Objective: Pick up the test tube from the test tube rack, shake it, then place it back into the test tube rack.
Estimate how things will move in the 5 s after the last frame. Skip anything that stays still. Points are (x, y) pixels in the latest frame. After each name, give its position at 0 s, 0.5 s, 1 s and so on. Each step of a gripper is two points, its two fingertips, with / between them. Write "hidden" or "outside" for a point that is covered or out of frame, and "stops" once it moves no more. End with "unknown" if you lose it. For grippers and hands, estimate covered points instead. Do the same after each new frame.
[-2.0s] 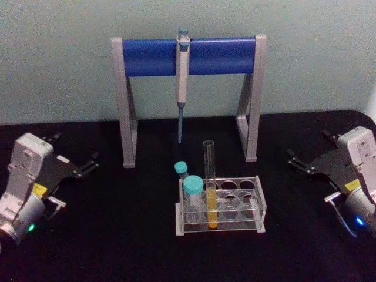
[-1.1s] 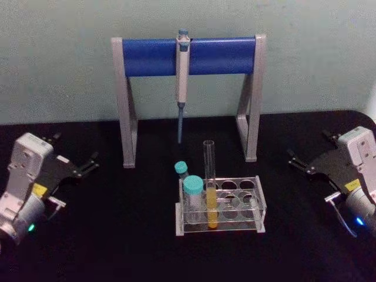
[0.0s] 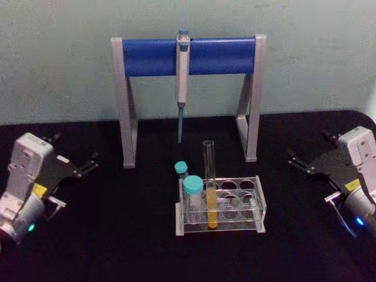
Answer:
robot's right gripper: (292, 151)/(325, 132) (291, 153)/(325, 134) (278, 167)/(311, 146) (241, 174)/(271, 153) (212, 175)/(239, 154) (201, 176)/(227, 155) (199, 173)/(225, 153) (199, 173)/(225, 152) (203, 169)/(221, 154) (210, 164)/(216, 159) (210, 164)/(216, 159)

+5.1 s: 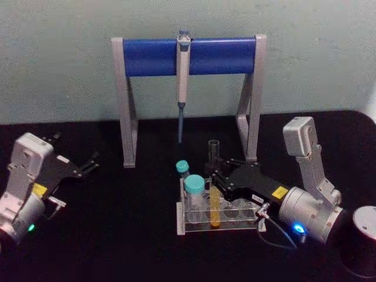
glass test tube with yellow liquid: (214, 183) (213, 185) (214, 178) (219, 162) (224, 144) (227, 132) (237, 129) (235, 134) (219, 143) (227, 125) (240, 128)
robot's right gripper: (210, 164)/(216, 159) (208, 168)/(214, 163) (210, 163)/(216, 158) (215, 145)/(222, 139) (221, 128)/(229, 122) (225, 114)/(232, 109) (233, 109)/(241, 104) (241, 127)/(249, 121) (216, 126)/(223, 121) (225, 107)/(233, 102) (238, 110)/(246, 105)

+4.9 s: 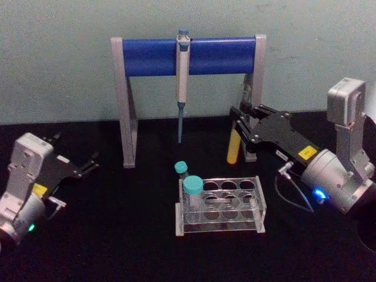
glass test tube with yellow liquid: (240, 123) (243, 147) (222, 143) (229, 127) (238, 128) (245, 135) (240, 136) (226, 132) (231, 126) (232, 127) (232, 132)
robot's right gripper: (235, 108)/(243, 103) (239, 131)/(247, 125) (217, 130)/(224, 124) (227, 107)/(235, 102) (232, 106)/(240, 102) (241, 110)/(249, 105) (237, 137)/(244, 131) (220, 121)/(227, 116) (230, 111)/(238, 105) stops

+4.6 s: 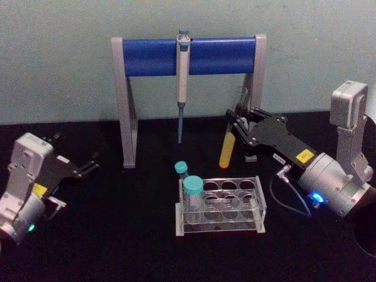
glass test tube with yellow liquid: (233, 127) (232, 133) (228, 145) (221, 160) (217, 166) (218, 169) (216, 173) (214, 179) (212, 183) (212, 186) (212, 187)
robot's right gripper: (231, 111)/(239, 106) (231, 113)/(239, 108) (226, 130)/(233, 123) (218, 147)/(224, 139) (215, 151)/(221, 144) (215, 154)/(221, 147) (213, 159)/(218, 152) (210, 164)/(216, 157) (209, 168)/(215, 162) (208, 171)/(214, 165) (208, 172)/(214, 166)

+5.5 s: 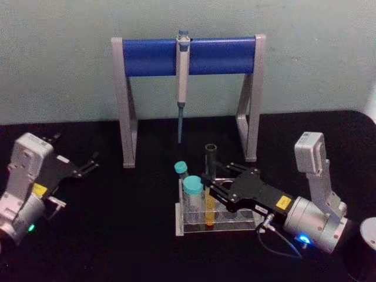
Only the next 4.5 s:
robot's right gripper: (206, 174)/(215, 164) (200, 180)/(220, 158) (198, 182)/(222, 157) (206, 164)/(231, 138) (247, 123)/(283, 103) (273, 147)/(309, 134) (272, 173)/(307, 163) stops

